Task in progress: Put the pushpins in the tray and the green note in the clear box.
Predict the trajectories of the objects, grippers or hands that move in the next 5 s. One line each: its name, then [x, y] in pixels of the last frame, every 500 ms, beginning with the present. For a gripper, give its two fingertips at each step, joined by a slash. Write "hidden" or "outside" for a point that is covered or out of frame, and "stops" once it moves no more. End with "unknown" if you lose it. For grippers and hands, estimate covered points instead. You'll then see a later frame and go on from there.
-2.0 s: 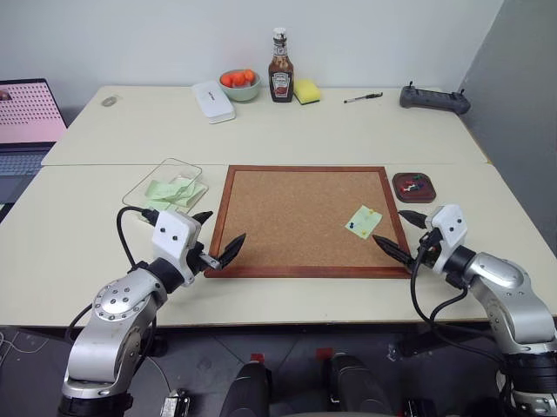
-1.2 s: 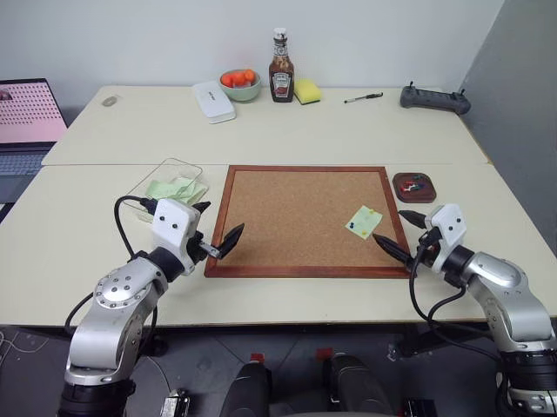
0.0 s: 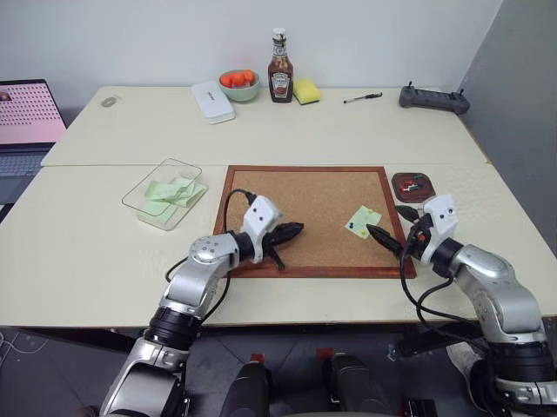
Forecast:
orange-yellow pushpin: [371, 211] [371, 211] [371, 211] [369, 204] [366, 197] [378, 188] hidden [407, 190] stops
right gripper: [366, 224]/[394, 206] [361, 216]/[387, 202] [362, 210]/[373, 203] [363, 203]/[372, 198] [365, 196]/[370, 192] [387, 186]/[390, 184] [407, 186]/[411, 184] [405, 189]/[412, 184] [394, 202]/[409, 189] [354, 233]/[373, 215] [354, 237]/[366, 228]

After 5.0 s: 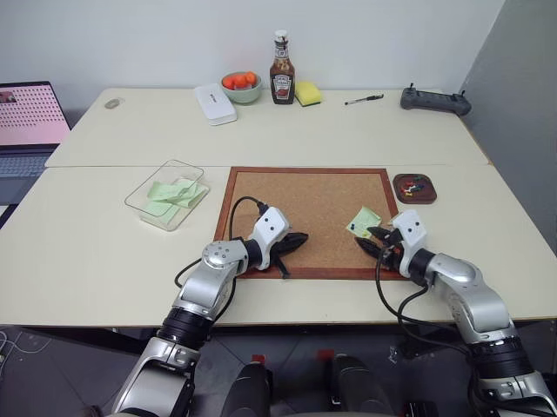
yellow pushpin: [364, 234] [364, 234] [359, 226] [367, 200] hidden hidden hidden hidden hidden hidden [415, 194]
right gripper: [354, 237]/[366, 228] [363, 234]/[366, 231] [358, 226]/[361, 222] [366, 200]/[369, 196] [412, 189]/[415, 187] [412, 191]/[418, 187] [412, 193]/[422, 186] [405, 197]/[416, 188] [383, 208]/[392, 201] [362, 219]/[368, 214] [347, 225]/[351, 220]

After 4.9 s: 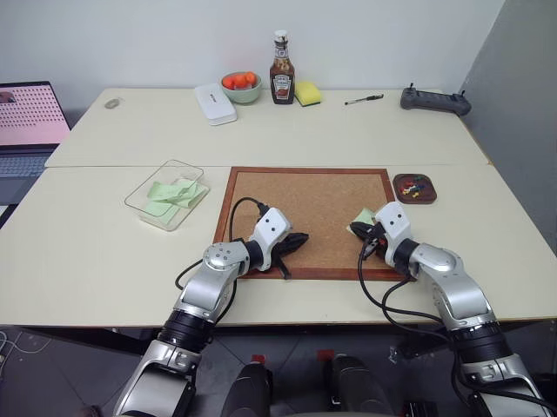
green paper note: [365, 224] [357, 215] [347, 211] [337, 204] [329, 208] [324, 206] [319, 209] [317, 208] [312, 206] stops
blue pushpin: [352, 227] [344, 215] [334, 209] [323, 198] [319, 197] [313, 193] [312, 192] [340, 174] [390, 159] hidden hidden
left gripper: [307, 234]/[309, 235] [305, 231]/[307, 235] [296, 221]/[301, 228] [305, 213]/[324, 234] [315, 200]/[338, 215] [319, 199]/[337, 208] [322, 200]/[327, 202] [322, 199]/[326, 201] [319, 196]/[323, 198] stops
right gripper: [349, 227]/[352, 222] [341, 216]/[344, 211] [332, 210]/[334, 207] [320, 199]/[322, 195] [316, 198]/[318, 194] [311, 194]/[313, 189] [309, 192]/[312, 189] [337, 175]/[340, 171] [388, 160]/[392, 155] [397, 173]/[401, 169] [406, 187]/[411, 183]

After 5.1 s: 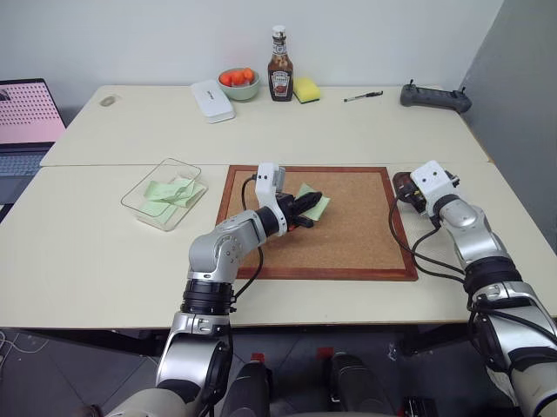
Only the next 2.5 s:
green paper note: [312, 202] [289, 186] [148, 172] [140, 191] [154, 198] [154, 200]
left gripper: [319, 192]/[322, 195] [295, 175]/[298, 178] [155, 161]/[158, 163] [139, 174]/[147, 179] [142, 166]/[165, 177] [141, 161]/[176, 176]
right gripper: [404, 187]/[416, 182] [407, 155]/[438, 154] [285, 203]/[305, 169] [249, 202]/[269, 166] [244, 208]/[263, 171] [244, 207]/[264, 171]

